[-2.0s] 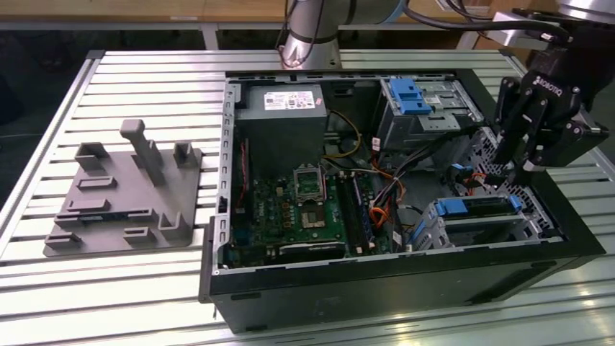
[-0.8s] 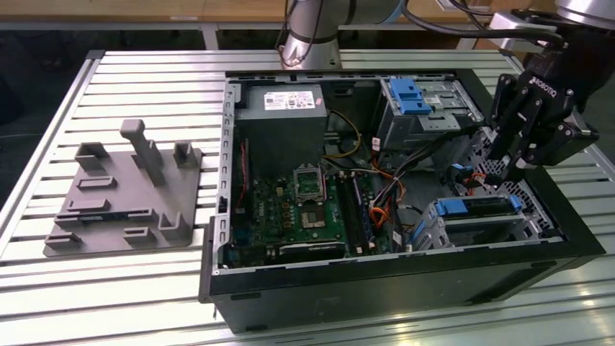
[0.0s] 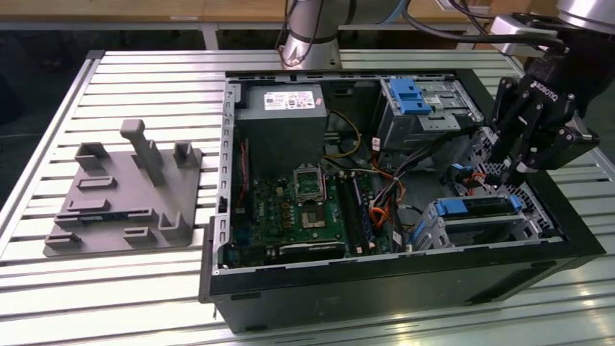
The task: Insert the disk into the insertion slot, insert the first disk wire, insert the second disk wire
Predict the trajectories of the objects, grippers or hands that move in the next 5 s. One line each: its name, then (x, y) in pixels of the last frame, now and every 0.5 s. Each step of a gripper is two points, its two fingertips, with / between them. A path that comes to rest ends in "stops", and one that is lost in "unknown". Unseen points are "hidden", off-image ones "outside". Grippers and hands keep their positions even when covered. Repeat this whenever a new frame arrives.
gripper: (494, 164)/(509, 182) (492, 165)/(506, 184) (491, 167)/(505, 185) (491, 168)/(504, 186) (492, 173)/(501, 184) (492, 174)/(501, 186) (492, 174)/(500, 186) (495, 178)/(498, 182) stops

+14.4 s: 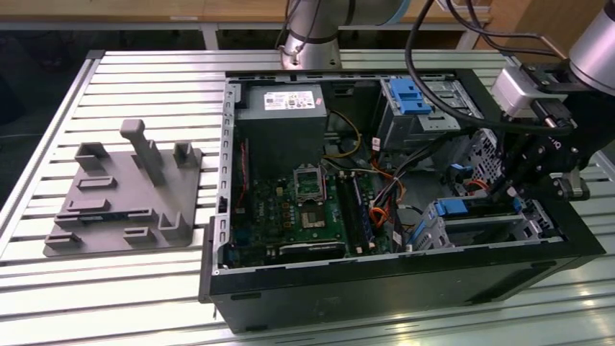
gripper: (497, 195)/(499, 199) (496, 196)/(498, 200) (496, 196)/(498, 201) (496, 199)/(498, 203) (497, 201)/(499, 205) (494, 197)/(501, 210) (497, 190)/(507, 208) (506, 179)/(517, 197) (515, 169)/(528, 186) stops

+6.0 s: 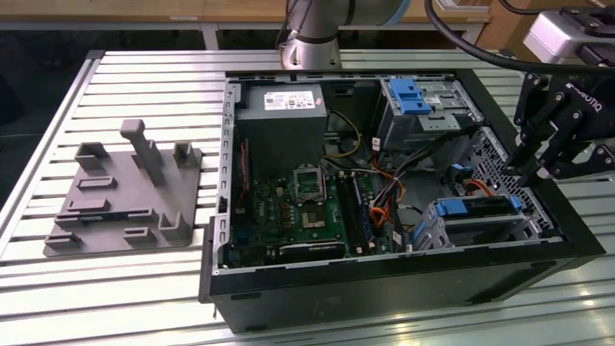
gripper: (513, 165)/(525, 182) (508, 157)/(520, 173) (500, 146)/(511, 161) (496, 142)/(507, 157) (499, 150)/(511, 164) (492, 153)/(504, 167) (476, 155)/(488, 168) (471, 157)/(482, 171) (470, 160)/(481, 173) (461, 159)/(472, 172) (461, 162)/(472, 173)

